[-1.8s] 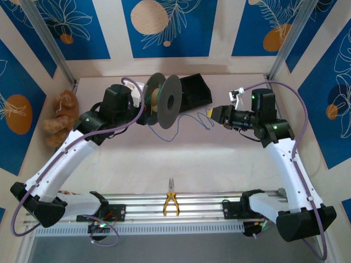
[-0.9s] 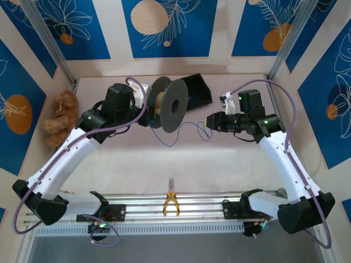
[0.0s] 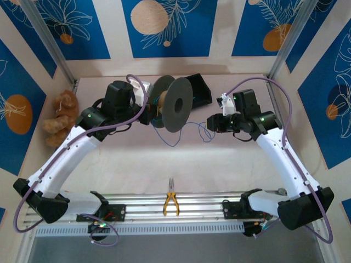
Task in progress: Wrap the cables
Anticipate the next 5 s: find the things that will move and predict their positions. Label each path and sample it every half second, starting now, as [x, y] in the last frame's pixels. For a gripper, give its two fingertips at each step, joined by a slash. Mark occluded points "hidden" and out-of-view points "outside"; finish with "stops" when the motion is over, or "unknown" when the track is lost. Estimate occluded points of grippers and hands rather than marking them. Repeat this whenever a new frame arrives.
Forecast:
grey cable spool: [171, 103] [173, 104] [171, 119] [166, 126] [160, 129] [154, 127] [148, 117] [142, 108] [136, 99] [130, 89] [125, 79]
thin blue cable: [185, 129] [194, 126] [209, 123] [214, 120] [212, 117] [210, 112] [204, 99] [196, 96] [188, 105] [179, 114] [172, 122]
robot's left gripper: [156, 108]/[157, 108] [159, 108]/[160, 108] [156, 120]/[157, 120] [153, 134]/[154, 134] [154, 139]/[154, 139] [145, 129]/[145, 129] [139, 119]/[140, 120] [133, 110]/[133, 110] [118, 100]/[119, 100] [115, 92]/[116, 92] [116, 84]/[116, 83]
robot's right gripper: [207, 124]/[211, 124] [223, 121]/[223, 121] [247, 111]/[247, 111] [251, 103]/[251, 103] [248, 95]/[248, 95] [240, 90]/[240, 90] [235, 80]/[235, 80] [220, 81]/[220, 82] [191, 99]/[191, 99] [181, 128]/[181, 128] [187, 135]/[187, 135]

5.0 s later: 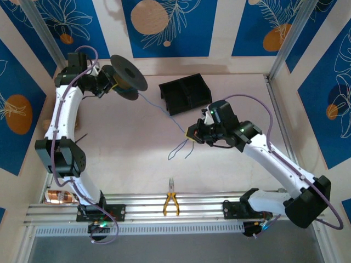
grey cable spool: [124, 79] [135, 78] [147, 80] [163, 97] [168, 112] [171, 119] [170, 114] [169, 108] [167, 103] [163, 100] [161, 98]
thin blue cable: [172, 123] [183, 118] [194, 115] [201, 114] [201, 112] [200, 109] [190, 111] [179, 113] [172, 116] [169, 118] [168, 114]
robot's left gripper: [115, 84]/[116, 84] [121, 79]/[121, 78] [136, 87]/[137, 86] [150, 101]/[151, 101] [155, 113]/[156, 113] [159, 120]/[160, 120] [160, 117]/[160, 117] [159, 110]/[159, 110] [155, 105]/[156, 105] [154, 104]/[155, 104] [153, 101]/[154, 101]
robot's right gripper: [186, 135]/[186, 135] [197, 130]/[197, 130] [209, 127]/[209, 127] [220, 121]/[220, 121] [220, 114]/[220, 114] [217, 106]/[217, 106] [199, 100]/[199, 100] [177, 107]/[178, 107] [166, 117]/[166, 117] [163, 122]/[163, 122] [162, 118]/[163, 119]

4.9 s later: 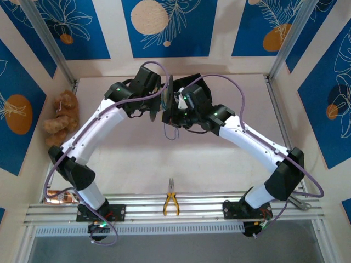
grey cable spool: [161, 99] [162, 97] [162, 95] [163, 93] [165, 95] [167, 97] [169, 99] [156, 87] [142, 74] [134, 65] [146, 71]
thin blue cable: [167, 116] [168, 110] [169, 104] [171, 98] [171, 102] [172, 106] [172, 110] [169, 110] [167, 111] [166, 110] [176, 105]
robot's left gripper: [153, 102]/[154, 102] [153, 99]/[154, 99] [153, 98]/[154, 98] [152, 98]/[153, 98] [148, 101]/[149, 101] [152, 104]/[153, 104] [154, 105]/[154, 105] [155, 104]/[155, 105] [147, 83]/[148, 83] [124, 73]/[124, 73] [134, 77]/[134, 77]
robot's right gripper: [162, 119]/[163, 120] [165, 114]/[170, 116] [166, 112]/[175, 114] [178, 106]/[187, 109] [184, 101]/[192, 105] [181, 100]/[189, 103] [177, 105]/[183, 107] [180, 108]/[180, 108] [185, 115]/[185, 115] [202, 128]/[202, 128] [214, 124]/[214, 124]

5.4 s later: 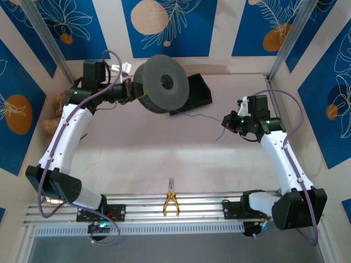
grey cable spool: [161, 85] [167, 105] [172, 119] [175, 121] [176, 116] [173, 109] [165, 106] [160, 102] [163, 98] stops
thin blue cable: [186, 112] [194, 116] [199, 115] [196, 108] [186, 105] [173, 107] [166, 111] [162, 108] [162, 103] stops
robot's left gripper: [146, 91]/[147, 91] [157, 113]/[158, 113] [159, 120]/[160, 120] [164, 121]/[164, 122] [164, 115]/[165, 115] [162, 109]/[163, 110] [154, 108]/[155, 108] [152, 105]/[153, 105] [151, 101]/[152, 101] [153, 102]/[154, 102] [154, 107]/[155, 107]
robot's right gripper: [223, 123]/[223, 123] [232, 120]/[232, 120] [232, 103]/[232, 103] [223, 93]/[223, 93] [199, 90]/[200, 90] [177, 103]/[178, 103] [161, 122]/[161, 122] [153, 128]/[158, 128] [162, 127]/[167, 128] [165, 128]/[165, 128] [172, 130]/[172, 130]

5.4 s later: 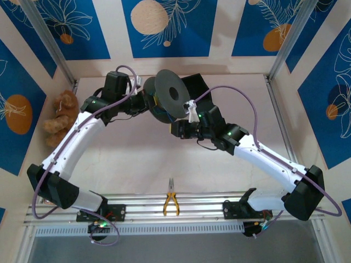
grey cable spool: [166, 96] [166, 94] [169, 98] [170, 98] [171, 98] [172, 101] [173, 109] [175, 114] [175, 112] [176, 111] [177, 107]
thin blue cable: [163, 106] [163, 105] [165, 108] [165, 108] [166, 108] [164, 106] [167, 106] [178, 110] [179, 109] [178, 109] [176, 109]
robot's left gripper: [155, 103]/[155, 102] [154, 100]/[155, 100] [157, 104]/[158, 104] [158, 103]/[158, 103] [157, 105]/[157, 105] [155, 102]/[155, 102] [159, 114]/[160, 114] [162, 117]/[162, 117] [162, 116]/[163, 117] [163, 117]/[164, 117] [164, 111]/[165, 111]
robot's right gripper: [170, 128]/[173, 128] [171, 127]/[171, 127] [185, 123]/[185, 123] [186, 120]/[186, 120] [183, 125]/[185, 122] [185, 134]/[192, 126] [206, 103]/[213, 105] [196, 96]/[198, 103] [193, 106]/[195, 111] [194, 108]/[194, 108] [186, 110]/[187, 110]

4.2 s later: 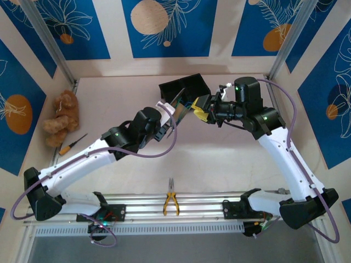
grey cable spool: [175, 113] [176, 109] [177, 105] [177, 102] [175, 103] [174, 104] [177, 107] [177, 108] [171, 105] [161, 109] [148, 119]
thin blue cable: [179, 109] [177, 109] [175, 109] [171, 111] [170, 111] [167, 112] [168, 114] [168, 113] [162, 108] [152, 110] [143, 116]
robot's left gripper: [163, 117]/[163, 117] [165, 115]/[165, 115] [166, 107]/[166, 107] [163, 108]/[164, 108] [163, 108]/[164, 108] [160, 108]/[161, 108] [157, 110]/[158, 110] [167, 115]/[168, 115] [163, 113]/[163, 113] [147, 108]/[147, 108] [133, 126]/[134, 126]
robot's right gripper: [193, 106]/[195, 111] [191, 109]/[191, 109] [179, 114]/[179, 114] [165, 132]/[166, 132] [169, 140]/[169, 140] [173, 140]/[173, 140] [190, 135]/[190, 134] [203, 128]/[203, 127] [199, 128]/[202, 125] [190, 144]/[199, 135] [186, 144]/[197, 137]

